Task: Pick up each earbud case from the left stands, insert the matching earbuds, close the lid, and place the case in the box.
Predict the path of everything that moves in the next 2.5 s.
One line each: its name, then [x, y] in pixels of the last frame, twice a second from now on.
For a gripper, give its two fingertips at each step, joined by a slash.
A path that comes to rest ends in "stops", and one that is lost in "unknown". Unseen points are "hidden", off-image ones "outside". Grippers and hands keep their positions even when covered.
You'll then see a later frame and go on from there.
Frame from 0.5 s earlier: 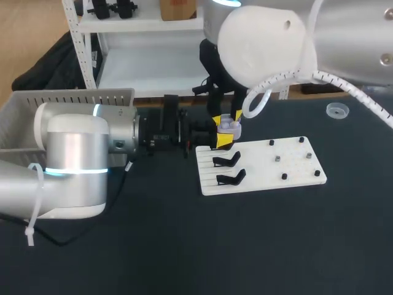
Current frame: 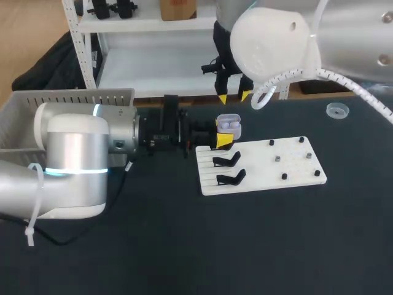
purple earbud case: [229, 128] [229, 128] [225, 124] [219, 120] [155, 100] [90, 93]
robot's left gripper: [231, 129]/[232, 136] [231, 129]/[232, 136] [231, 130]/[232, 137] [221, 119]/[222, 126] [151, 92]/[153, 99] [91, 92]/[93, 98]
robot's right gripper: [226, 100]/[241, 98] [233, 113]/[247, 111] [232, 123]/[248, 122] [249, 100]/[268, 102] [253, 109]/[289, 115] [247, 118]/[287, 126]

